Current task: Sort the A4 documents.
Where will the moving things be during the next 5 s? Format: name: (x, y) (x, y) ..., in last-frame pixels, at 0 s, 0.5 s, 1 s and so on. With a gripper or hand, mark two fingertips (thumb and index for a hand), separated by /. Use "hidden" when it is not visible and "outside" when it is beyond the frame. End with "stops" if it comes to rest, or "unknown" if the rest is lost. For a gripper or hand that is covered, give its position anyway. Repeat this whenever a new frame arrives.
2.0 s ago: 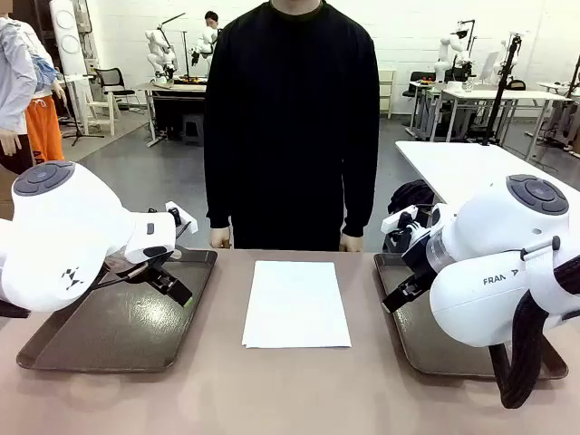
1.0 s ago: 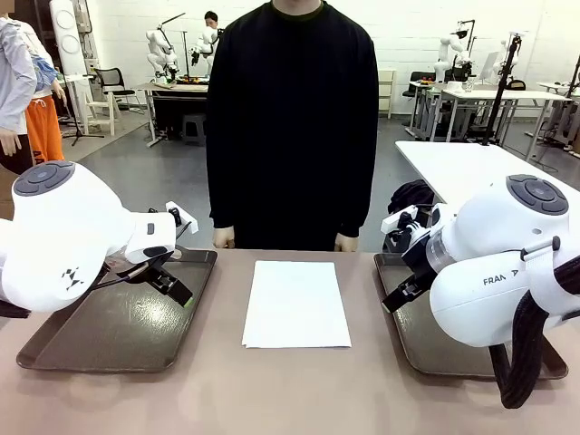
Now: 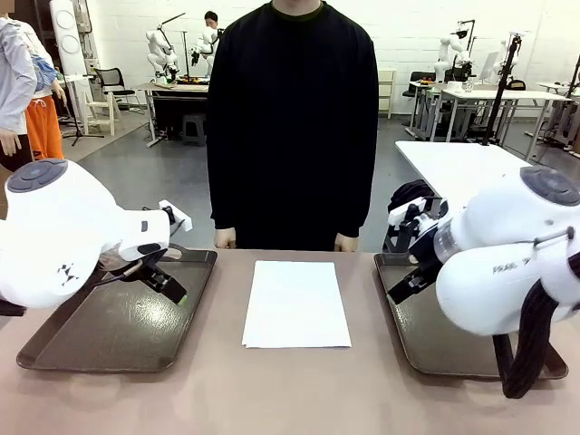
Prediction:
white A4 sheet: (295, 304) (295, 304) (295, 304) (295, 304) (295, 304) (295, 304) (295, 304) (295, 304) (295, 303) (294, 292) (298, 237)
hand on the left: (233, 247)/(227, 249) (233, 247)/(227, 249) (233, 247)/(227, 249) (233, 247)/(227, 248) (233, 247)/(227, 248) (237, 244)/(231, 246) (256, 237)/(248, 245) (273, 269)/(252, 275) (266, 269)/(254, 271) (261, 260)/(254, 261) (263, 225)/(256, 227)
hand on the right: (336, 251)/(343, 253) (336, 251)/(343, 253) (336, 251)/(343, 253) (336, 250)/(343, 252) (336, 250)/(343, 252) (334, 246)/(339, 249) (325, 235)/(329, 244) (311, 251)/(321, 268) (311, 249)/(320, 266) (314, 244)/(323, 260) (327, 216)/(338, 227)
robot's left gripper: (183, 301)/(154, 280) (144, 261)/(115, 246) (110, 244)/(85, 233) (97, 243)/(76, 232) stops
robot's right gripper: (422, 280)/(392, 300) (459, 251)/(431, 263) (487, 228)/(460, 238) (505, 223)/(479, 229) stops

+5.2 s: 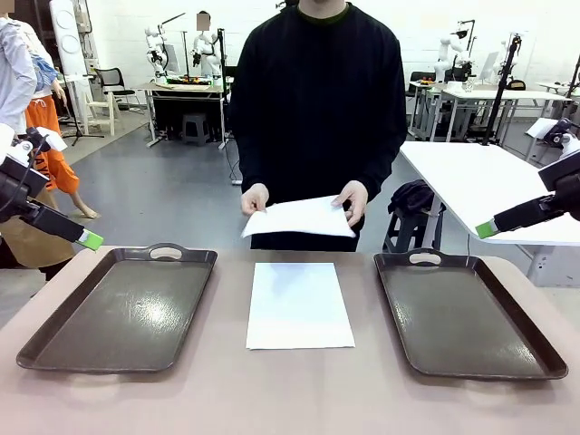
white A4 sheet: (300, 216) (314, 211) (312, 216) (309, 214) (304, 208) (309, 208) (311, 206) (313, 203) (309, 204) (303, 205) (295, 204)
hand on the left: (264, 211)/(256, 213) (273, 203)/(272, 210) (275, 206)/(269, 210) (273, 205)/(267, 209) (270, 204)/(264, 208) (246, 221)/(232, 228) (187, 236)/(157, 244) (178, 238)/(147, 247) (174, 238)/(141, 247) (174, 239)/(141, 249) (178, 241)/(145, 252)
robot's left gripper: (97, 244)/(76, 233) (97, 244)/(76, 233) (97, 244)/(76, 233) (97, 244)/(76, 233) (97, 244)/(76, 233) (97, 244)/(76, 233) (97, 244)/(76, 233) (97, 244)/(76, 233) (97, 244)/(76, 233) (109, 259)/(86, 250) (164, 256)/(137, 263)

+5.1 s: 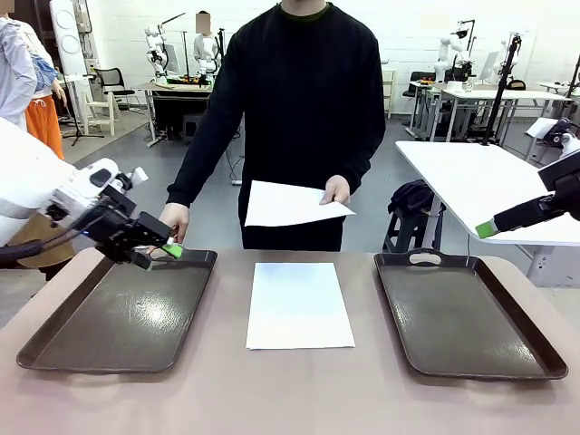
white A4 sheet: (294, 204) (288, 207) (286, 210) (285, 210) (285, 209) (286, 209) (286, 208) (286, 208) (284, 208) (285, 213) (283, 224)
hand on the right: (320, 203)/(333, 208) (317, 204)/(330, 209) (315, 206)/(329, 211) (315, 207)/(329, 211) (315, 207)/(329, 211) (315, 206)/(329, 210) (316, 205)/(330, 210) (316, 206)/(329, 210) (314, 205)/(328, 209) (318, 205)/(329, 210) (326, 214)/(333, 220)
robot's left gripper: (176, 255)/(148, 266) (215, 241)/(191, 264) (227, 217)/(207, 245) (243, 197)/(227, 228) (260, 202)/(245, 232) (268, 198)/(256, 231) (263, 198)/(255, 226) (266, 205)/(264, 217) (265, 211)/(264, 212) stops

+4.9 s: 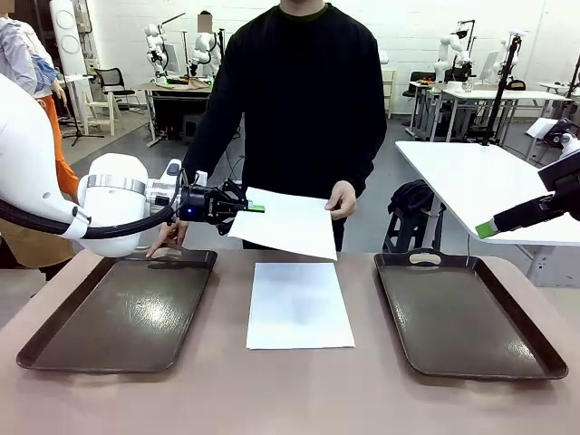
white A4 sheet: (286, 222) (271, 231) (270, 232) (268, 227) (252, 217) (215, 234) (178, 251) (168, 266) (159, 283) (151, 290) (144, 294)
hand on the left: (179, 245)/(146, 256) (180, 245)/(148, 257) (181, 245)/(149, 258) (180, 244)/(148, 256) (181, 243)/(148, 254) (182, 241)/(151, 252) (184, 238)/(154, 250) (189, 235)/(160, 244) (190, 235)/(162, 241) (191, 234)/(161, 242) (195, 228)/(167, 237)
hand on the right: (326, 208)/(332, 215) (327, 238)/(338, 242) (336, 250)/(343, 249) stops
robot's left gripper: (264, 210)/(264, 210) (264, 210)/(264, 210) (264, 210)/(264, 210) (268, 206)/(268, 207) (235, 188)/(235, 188) (182, 210)/(182, 210) (174, 222)/(173, 223) (163, 246)/(163, 246) (144, 262)/(144, 262) (130, 274)/(129, 275) (127, 279)/(127, 279)

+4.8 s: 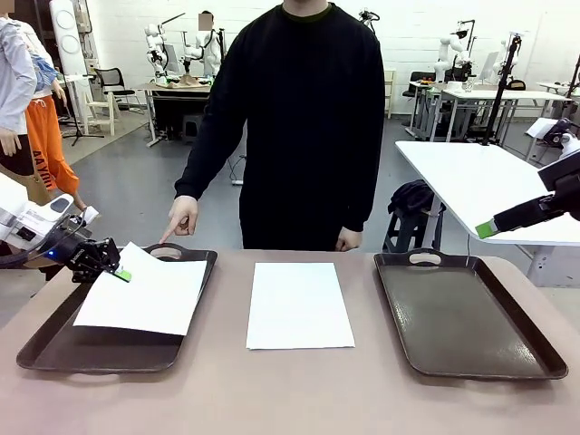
white A4 sheet: (146, 294) (142, 294) (141, 297) (140, 299) (136, 301) stops
hand on the left: (191, 233)/(160, 243) (200, 221)/(178, 229) (235, 235)/(225, 239) (245, 242)/(238, 244) (248, 245)/(242, 247) (246, 244)/(240, 246) (240, 245)/(234, 247) stops
robot's left gripper: (129, 281)/(129, 281) (126, 277)/(126, 278) (127, 281)/(127, 281) (129, 280)/(117, 290) (128, 273)/(104, 291) (127, 272)/(100, 291) (123, 269)/(95, 286) (122, 264)/(93, 282) (122, 263)/(93, 281) (122, 263)/(93, 281) (168, 243)/(141, 248)

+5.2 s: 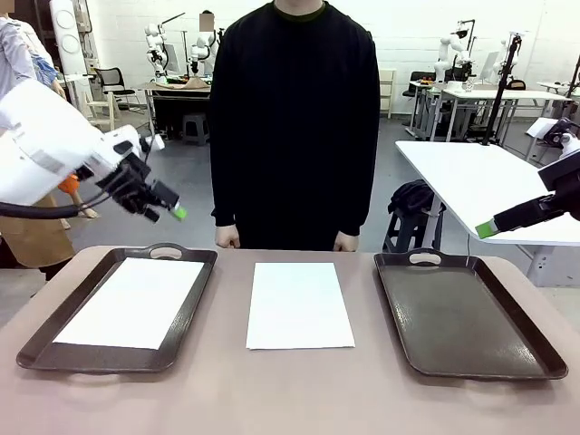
white A4 sheet: (298, 305) (298, 305) (298, 305) (298, 305) (298, 305) (298, 305) (298, 305) (295, 284) (293, 263) (290, 242) (276, 227)
hand on the left: (237, 247)/(230, 248) (238, 246)/(231, 248) (239, 246)/(232, 247) (240, 246)/(233, 247) (250, 248)/(240, 253) (259, 250)/(246, 258) (268, 253)/(253, 263) (264, 244)/(251, 252) (259, 235)/(249, 240) (255, 226)/(246, 229) (247, 211)/(239, 216)
hand on the right: (334, 250)/(342, 252) (335, 250)/(342, 252) (335, 250)/(343, 252) (337, 250)/(343, 252) (334, 246)/(339, 250) (330, 242)/(334, 249) (326, 238)/(330, 247) (324, 233)/(329, 243) (322, 228)/(329, 238) (320, 223)/(328, 233) (312, 215)/(321, 217)
robot's left gripper: (183, 211)/(160, 214) (137, 180)/(135, 181) (138, 184)/(129, 178) (139, 199)/(131, 191) stops

